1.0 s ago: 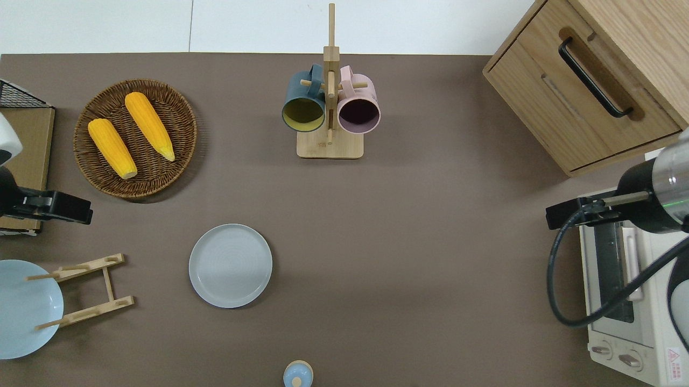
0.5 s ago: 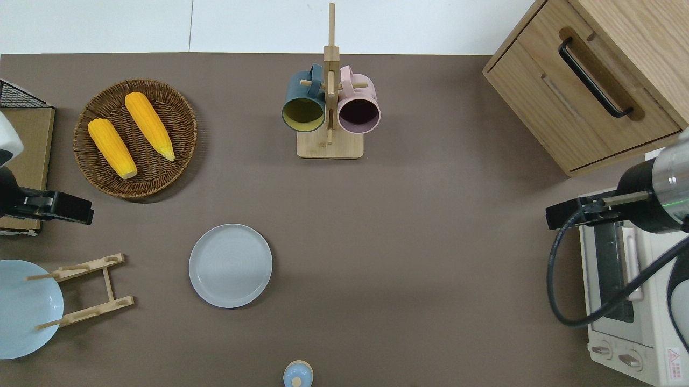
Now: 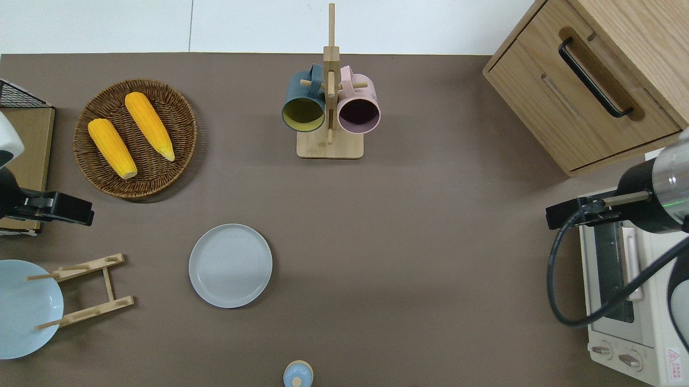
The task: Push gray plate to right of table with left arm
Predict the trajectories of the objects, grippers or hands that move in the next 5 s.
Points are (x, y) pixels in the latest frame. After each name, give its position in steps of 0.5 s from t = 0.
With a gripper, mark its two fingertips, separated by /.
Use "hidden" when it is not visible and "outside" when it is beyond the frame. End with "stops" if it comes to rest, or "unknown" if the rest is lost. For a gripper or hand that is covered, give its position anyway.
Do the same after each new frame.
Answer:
gray plate: (230, 266) (230, 266) (230, 266) (230, 266) (230, 266) (230, 266) (230, 266) (236, 266) (245, 268) (318, 263) (377, 259)
left gripper: (94, 213)/(91, 224) (112, 225)/(110, 236) (144, 244)/(143, 255) (178, 264)/(177, 275) (205, 277)/(205, 288) (213, 272)/(213, 282) (211, 270)/(211, 281) (214, 270)/(214, 280) (224, 268)/(224, 278) (300, 264)/(301, 275) (362, 260)/(365, 271)

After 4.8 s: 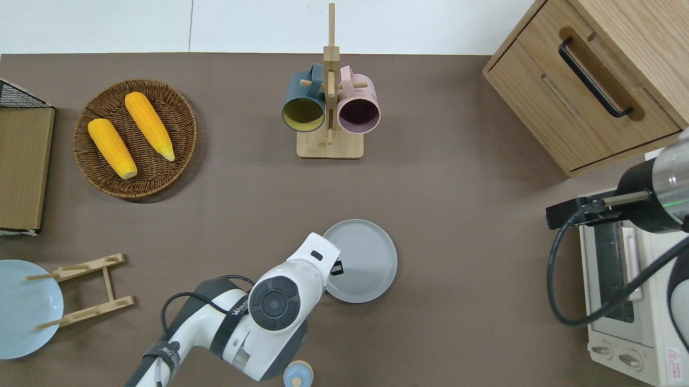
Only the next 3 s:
gray plate: (357, 261) (406, 255) (419, 256) (429, 258) (439, 259) stops
left gripper: (341, 262)/(343, 273) (394, 257)/(397, 267) (404, 255)/(408, 264) (412, 253)/(415, 262) (420, 250)/(423, 259) (335, 224)/(337, 235) (241, 206)/(241, 219)

